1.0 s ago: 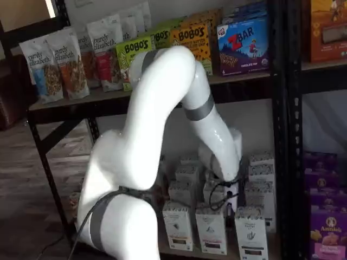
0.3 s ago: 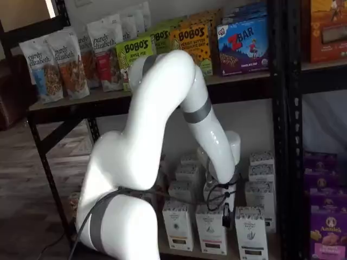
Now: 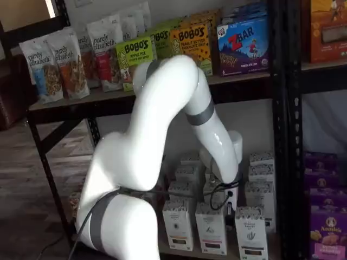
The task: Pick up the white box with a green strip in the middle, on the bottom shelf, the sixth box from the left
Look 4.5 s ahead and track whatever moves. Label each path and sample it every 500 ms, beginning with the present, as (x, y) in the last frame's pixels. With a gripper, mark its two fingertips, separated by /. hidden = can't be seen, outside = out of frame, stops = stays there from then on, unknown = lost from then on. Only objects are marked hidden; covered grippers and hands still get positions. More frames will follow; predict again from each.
white box with green strip: (252, 234) (252, 234) (252, 234) (252, 234) (252, 235) (252, 235) (248, 238) (242, 242) (225, 247) (207, 241)
gripper: (230, 224)/(231, 204) (236, 224)/(237, 205) (239, 227)/(240, 208) (241, 230)/(242, 212) (242, 230)/(242, 214) (241, 228)/(242, 215) (240, 228)/(240, 217) (231, 234)/(232, 222) (213, 239)/(215, 226) (194, 232)/(196, 218)

